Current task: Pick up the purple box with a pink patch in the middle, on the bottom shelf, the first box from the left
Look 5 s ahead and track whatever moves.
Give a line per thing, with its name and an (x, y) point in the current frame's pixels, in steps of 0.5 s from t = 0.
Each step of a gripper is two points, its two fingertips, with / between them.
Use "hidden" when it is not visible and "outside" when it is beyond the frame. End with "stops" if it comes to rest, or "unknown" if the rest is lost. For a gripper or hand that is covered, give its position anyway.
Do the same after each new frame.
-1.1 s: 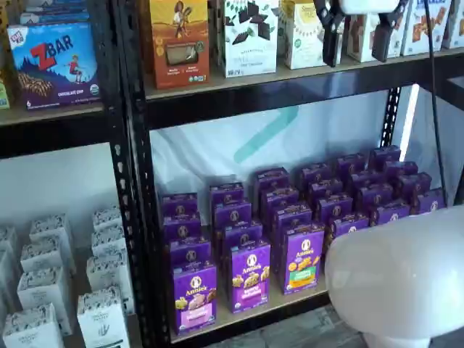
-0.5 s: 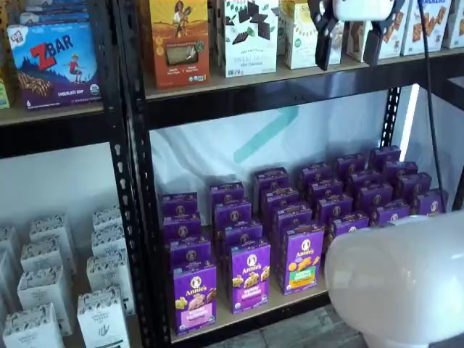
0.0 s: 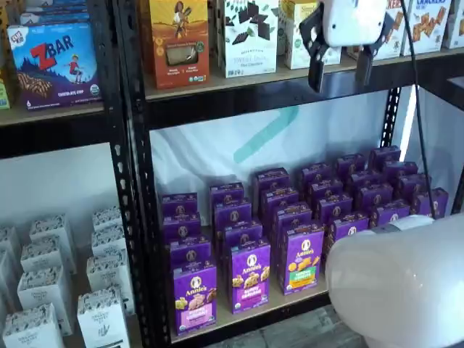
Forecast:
white gripper with black fingers: (318, 92)/(364, 87) (308, 118)/(354, 112) (298, 149)/(341, 143) (284, 176)/(325, 171) (270, 204)/(310, 198) (256, 228)/(294, 223) (241, 243)/(278, 237) (231, 253)/(266, 246) (228, 261)/(263, 254) (229, 266)/(262, 258) (231, 268)/(263, 260)

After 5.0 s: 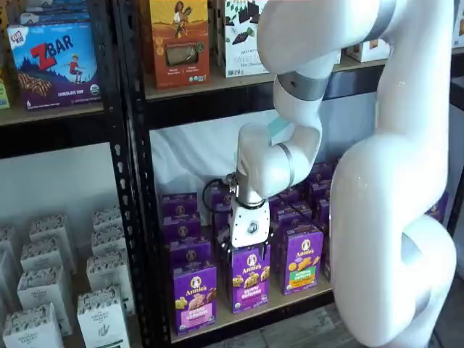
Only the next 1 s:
white gripper with black fingers: (231, 268)/(263, 260) (225, 264)/(256, 257) (220, 261)/(249, 254)

